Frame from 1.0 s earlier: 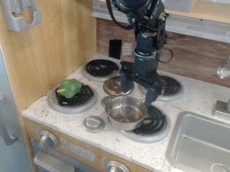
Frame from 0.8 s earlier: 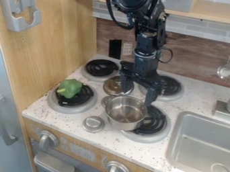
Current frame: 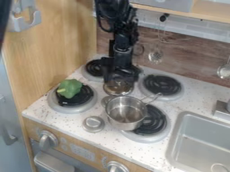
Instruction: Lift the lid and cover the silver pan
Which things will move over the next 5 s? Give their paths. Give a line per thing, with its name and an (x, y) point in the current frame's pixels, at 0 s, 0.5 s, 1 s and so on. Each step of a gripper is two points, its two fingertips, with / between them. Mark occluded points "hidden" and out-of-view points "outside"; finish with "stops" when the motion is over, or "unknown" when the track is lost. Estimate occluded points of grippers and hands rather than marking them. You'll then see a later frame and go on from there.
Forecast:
silver lid: (119, 86) (119, 86) (119, 86) (119, 86) (119, 85) (120, 84) (121, 80) (127, 76) (137, 84) (134, 92) (131, 103)
black robot gripper: (106, 82)/(130, 87) (101, 81)/(124, 84) (105, 82)/(125, 85) (110, 84)/(128, 87) (112, 84)/(124, 86) (114, 84)/(121, 86) (113, 80)/(121, 82) (119, 76)/(127, 79) (129, 84)/(137, 86) (127, 91)/(135, 93) (124, 100)/(134, 103)

